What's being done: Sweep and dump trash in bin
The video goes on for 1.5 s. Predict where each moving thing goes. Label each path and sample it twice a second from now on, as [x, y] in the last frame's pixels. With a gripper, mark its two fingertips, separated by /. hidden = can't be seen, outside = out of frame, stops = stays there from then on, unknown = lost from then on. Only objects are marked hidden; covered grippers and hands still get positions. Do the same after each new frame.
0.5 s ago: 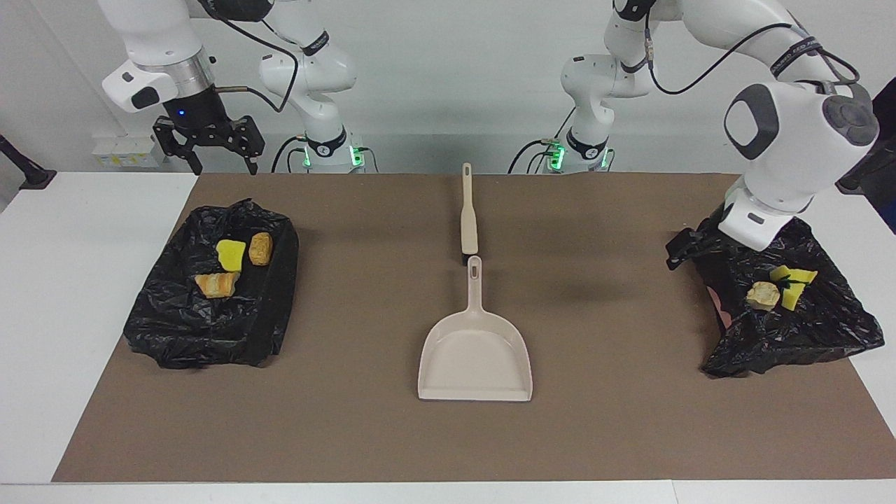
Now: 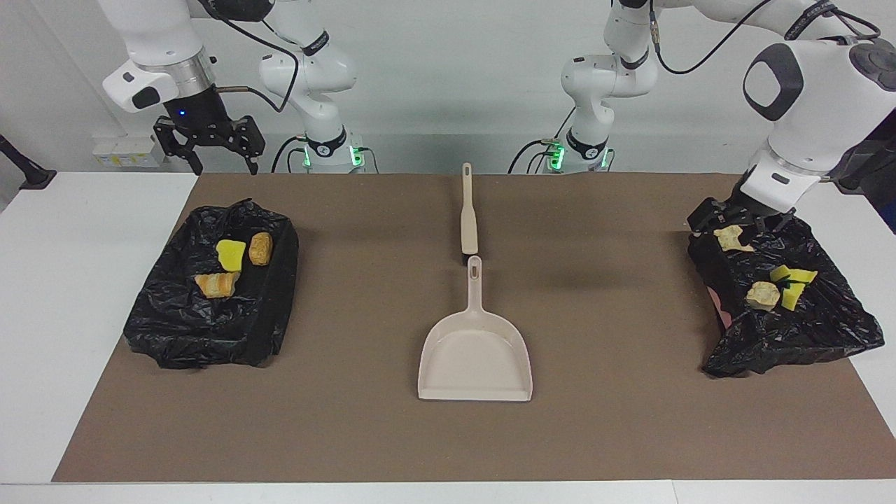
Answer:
right gripper: [694, 239]/[745, 242] [689, 205]/[739, 206] [685, 197]/[735, 200] [685, 197]/[735, 200]

